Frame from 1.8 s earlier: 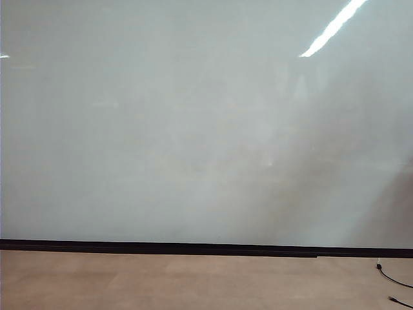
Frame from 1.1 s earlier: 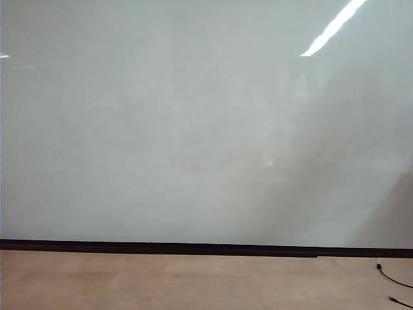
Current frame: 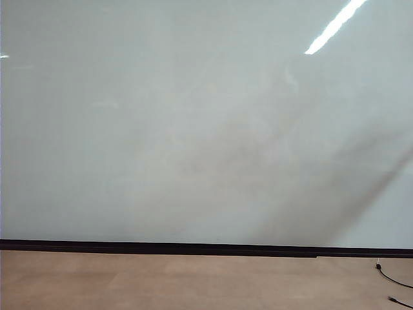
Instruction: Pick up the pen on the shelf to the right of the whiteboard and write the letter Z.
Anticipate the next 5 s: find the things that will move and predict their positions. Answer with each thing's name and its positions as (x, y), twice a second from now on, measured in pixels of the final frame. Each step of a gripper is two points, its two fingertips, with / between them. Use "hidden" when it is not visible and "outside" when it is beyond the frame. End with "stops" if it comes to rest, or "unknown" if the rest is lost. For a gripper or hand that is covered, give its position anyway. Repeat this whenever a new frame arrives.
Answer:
white marker pen: hidden (299, 81) (247, 60) (196, 30) (185, 17) (185, 17) (195, 16) (213, 13) (231, 15) (226, 12) (186, 40)
robot's right gripper: outside (357, 81)/(361, 83) (258, 57)/(261, 58) (206, 17)/(210, 19) (195, 5)/(198, 7) (194, 8)/(198, 10) (208, 1)/(212, 3) outside outside outside (196, 10)/(200, 11)

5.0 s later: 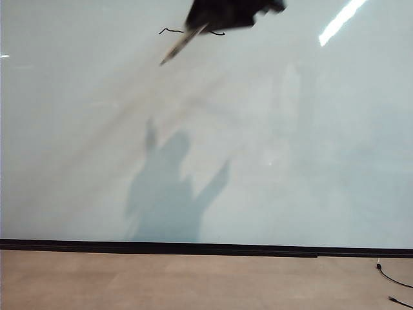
white marker pen: (183, 42) (169, 87) (178, 87) (179, 88) (184, 80) (196, 62) (211, 43) (225, 28) (235, 15) (196, 42) (173, 76)
robot's right gripper: (193, 17)/(197, 18) (170, 76)/(174, 77) (181, 73)/(185, 74) (184, 78)/(188, 78) (191, 65)/(195, 65) (204, 47)/(208, 48) (221, 23)/(225, 24) (235, 6)/(239, 7) outside (200, 21)/(204, 22) (173, 61)/(177, 62)

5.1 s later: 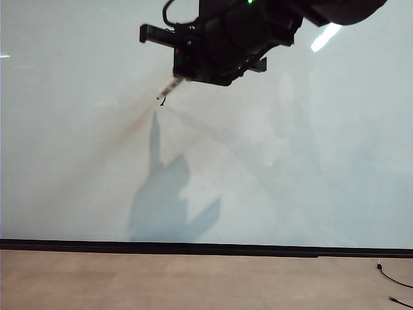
white marker pen: (174, 83) (175, 85) (177, 96) (181, 96) (201, 93) (222, 92) (240, 91) (242, 90) (235, 89) (246, 65) (308, 32)
robot's right gripper: (177, 71)/(181, 72) (183, 75)/(187, 76) (183, 86)/(187, 87) (185, 84)/(189, 85) (205, 84)/(209, 85) (223, 78)/(227, 79) (246, 78)/(251, 78) (246, 78)/(251, 79) (237, 77)/(241, 78) (233, 47)/(238, 48) outside

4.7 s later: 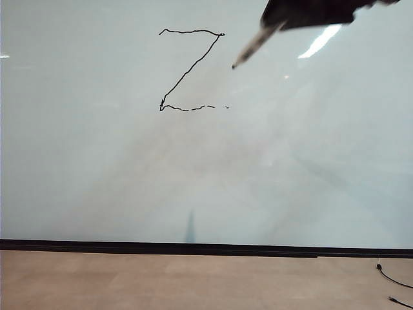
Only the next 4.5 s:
white marker pen: (259, 40) (342, 27) (387, 54) (388, 93) (403, 113) hidden hidden hidden hidden hidden
robot's right gripper: (270, 14)/(276, 16) outside outside outside outside outside outside stops

